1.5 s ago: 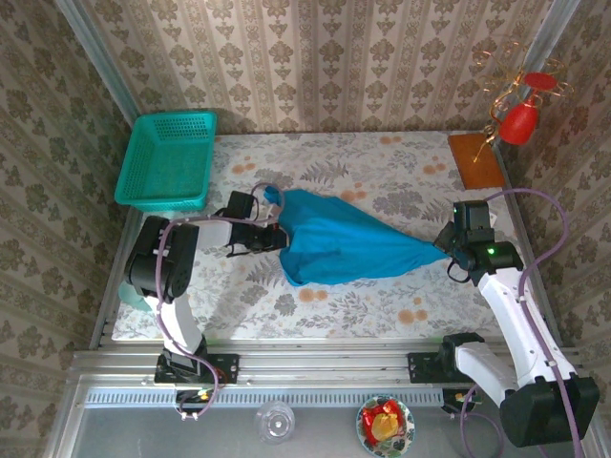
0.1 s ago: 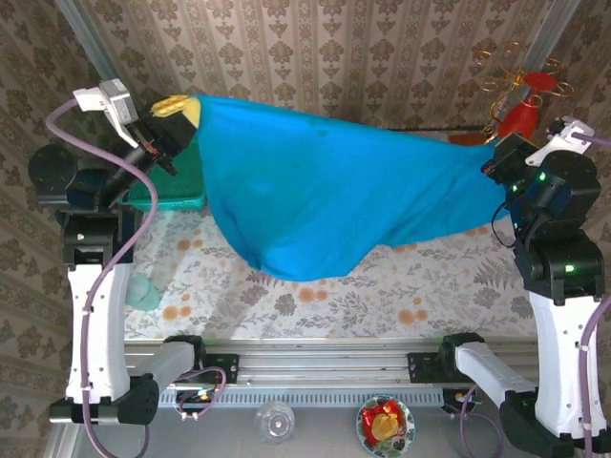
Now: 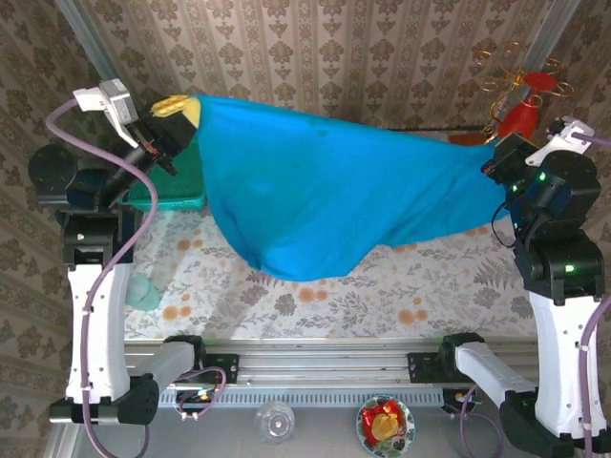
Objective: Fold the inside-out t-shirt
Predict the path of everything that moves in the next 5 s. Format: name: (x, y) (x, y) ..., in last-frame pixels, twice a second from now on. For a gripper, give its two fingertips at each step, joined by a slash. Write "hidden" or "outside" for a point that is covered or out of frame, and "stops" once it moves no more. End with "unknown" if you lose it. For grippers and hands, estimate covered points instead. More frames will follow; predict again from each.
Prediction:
blue t-shirt: (334, 184) (336, 194) (339, 203) (340, 213) (339, 219) (344, 219) (344, 219) (344, 219) (346, 217) (347, 214) (339, 219)
robot's left gripper: (197, 99)/(197, 99) (205, 122)/(205, 122) (202, 113)/(202, 114) (250, 112)/(258, 110) (263, 167)/(275, 168) (277, 247)/(287, 248) (280, 262)/(290, 263) (283, 256)/(292, 257) (281, 260)/(287, 261) (273, 241)/(273, 241) (257, 192)/(258, 192)
robot's right gripper: (515, 136)/(516, 136) (546, 152)/(546, 152) (536, 143)/(536, 143) (450, 154)/(458, 159) (408, 184)/(417, 188) (351, 257)/(363, 260) (332, 276)/(347, 279) (336, 277)/(346, 279) (342, 276)/(345, 277) (370, 247)/(370, 247) (414, 205)/(414, 205)

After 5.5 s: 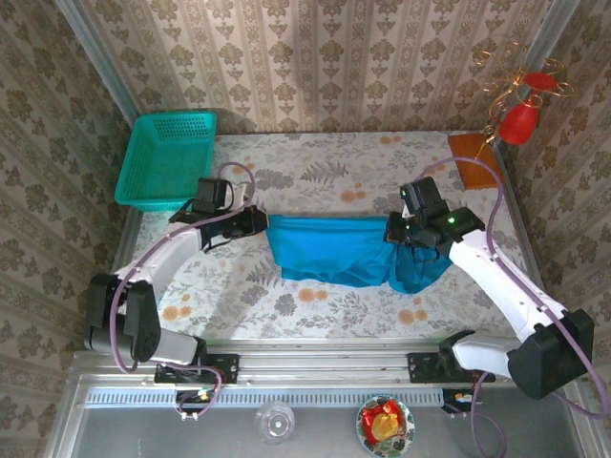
blue t-shirt: (357, 250) (368, 255) (368, 255) (368, 255) (366, 253) (357, 243) (348, 247) (348, 247) (348, 247) (343, 241) (332, 207)
robot's left gripper: (267, 222)/(268, 222) (278, 232)/(285, 230) (313, 236)/(321, 242) (311, 251)/(317, 256) (316, 254)/(317, 254) (245, 209)/(245, 209) (243, 229)/(243, 229) (243, 229)/(243, 229) (243, 229)/(243, 229) (238, 227)/(239, 227) (210, 192)/(210, 192)
robot's right gripper: (392, 231)/(392, 231) (399, 233)/(399, 233) (400, 234)/(401, 234) (403, 232)/(403, 232) (404, 231)/(404, 231) (385, 221)/(392, 223) (379, 246)/(387, 248) (350, 224)/(364, 223) (343, 221)/(352, 219) (355, 213)/(355, 213) (406, 125)/(407, 125)

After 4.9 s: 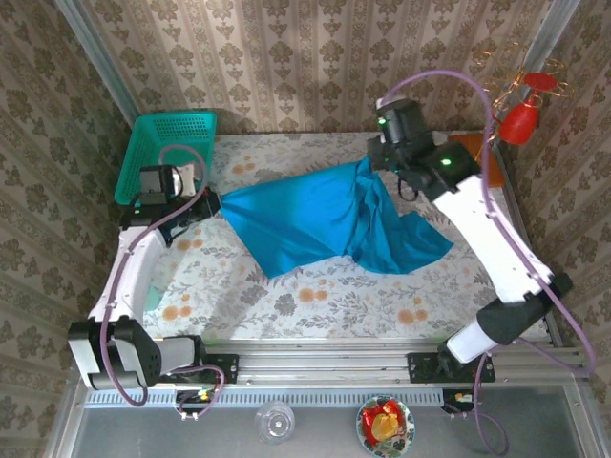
blue t-shirt: (335, 219) (330, 182) (344, 160) (350, 151) (346, 161) (357, 195) (356, 213) (357, 222) (357, 231) stops
robot's left gripper: (218, 201)/(219, 201) (139, 130)/(139, 130) (181, 128)/(181, 128) (134, 74)/(134, 74) (131, 86)/(131, 86) (126, 82)/(126, 83) (211, 104)/(212, 104) (234, 134)/(243, 130) (262, 176)/(272, 175) (241, 252)/(253, 252) (242, 279)/(256, 279)
robot's right gripper: (384, 143)/(385, 143) (496, 108)/(497, 108) outside (558, 62)/(558, 62) outside outside (502, 46)/(503, 46) (421, 98)/(436, 99) (405, 168)/(421, 172) (406, 251)/(422, 257) (406, 274)/(422, 283)

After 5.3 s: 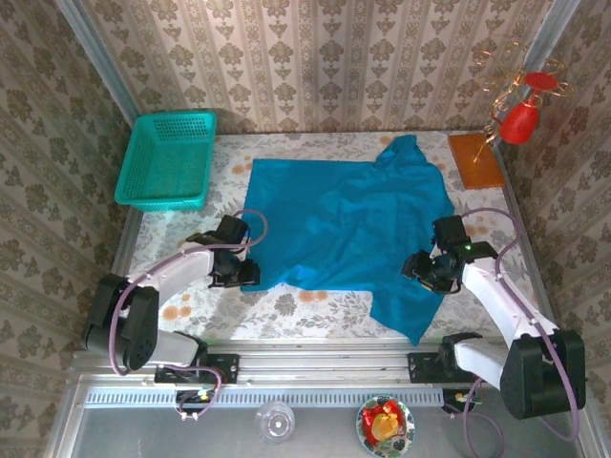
blue t-shirt: (357, 231) (357, 231) (358, 230) (358, 228) (361, 228) (369, 232) stops
robot's left gripper: (244, 282)/(255, 281) (244, 273)/(244, 273) (234, 248)/(234, 248) (225, 243)/(225, 243) (230, 248)/(237, 246) (241, 260)/(249, 259) (252, 270)/(258, 269) (248, 266)/(256, 264) (248, 194)/(255, 193) (254, 189)/(261, 188) (256, 193)/(260, 192)
robot's right gripper: (406, 273)/(422, 283) (426, 286)/(439, 297) (417, 289)/(430, 301) (417, 279)/(435, 297) (438, 273)/(454, 292) (442, 261)/(458, 278) (386, 262)/(403, 273) (406, 274)/(426, 286) stops

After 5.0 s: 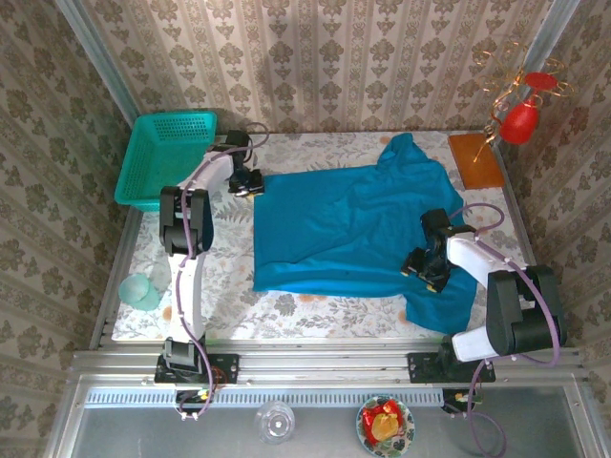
robot's left gripper: (256, 194)/(260, 193) (258, 192)/(258, 192) (255, 188)/(260, 187) (256, 191)/(257, 191) (257, 186)/(257, 186) (252, 176)/(252, 176) (245, 164)/(245, 164) (247, 163)/(254, 161) (254, 205)/(262, 204) (251, 268)/(260, 265) (247, 275)/(256, 273)
robot's right gripper: (408, 274)/(428, 285) (408, 274)/(427, 285) (408, 274)/(427, 285) (408, 274)/(427, 285) (409, 274)/(428, 285) (409, 274)/(428, 285) (409, 275)/(429, 286) (400, 255)/(420, 266) (394, 251)/(412, 261) stops

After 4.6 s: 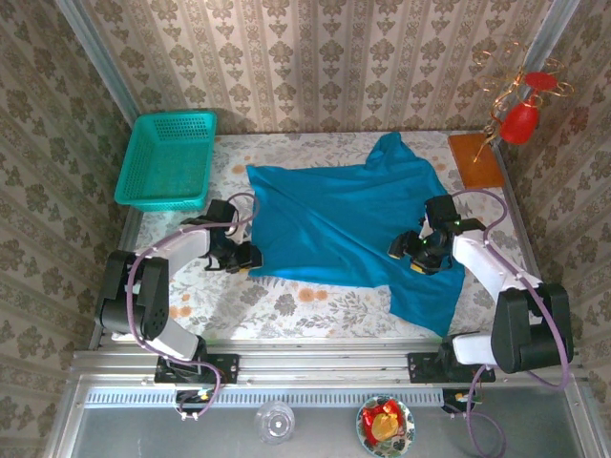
blue t-shirt: (365, 230) (365, 230) (362, 233) (354, 241) (360, 247) (363, 248) (364, 248) (364, 248) (362, 248) stops
robot's left gripper: (252, 267)/(260, 265) (249, 275)/(254, 273) (240, 277)/(241, 277) (222, 300)/(227, 296) (230, 260)/(239, 256) (246, 214)/(253, 212) (250, 227)/(255, 227) (251, 227)/(251, 227) (238, 229)/(239, 229) (256, 235)/(259, 235) (259, 284)/(261, 284)
robot's right gripper: (393, 255)/(411, 265) (395, 254)/(413, 264) (395, 240)/(414, 251) (408, 225)/(425, 238) (427, 244)/(442, 260) (437, 245)/(451, 262) (438, 245)/(451, 263) (434, 252)/(447, 269) (439, 252)/(451, 269) (415, 197)/(429, 210) (388, 166)/(399, 178)

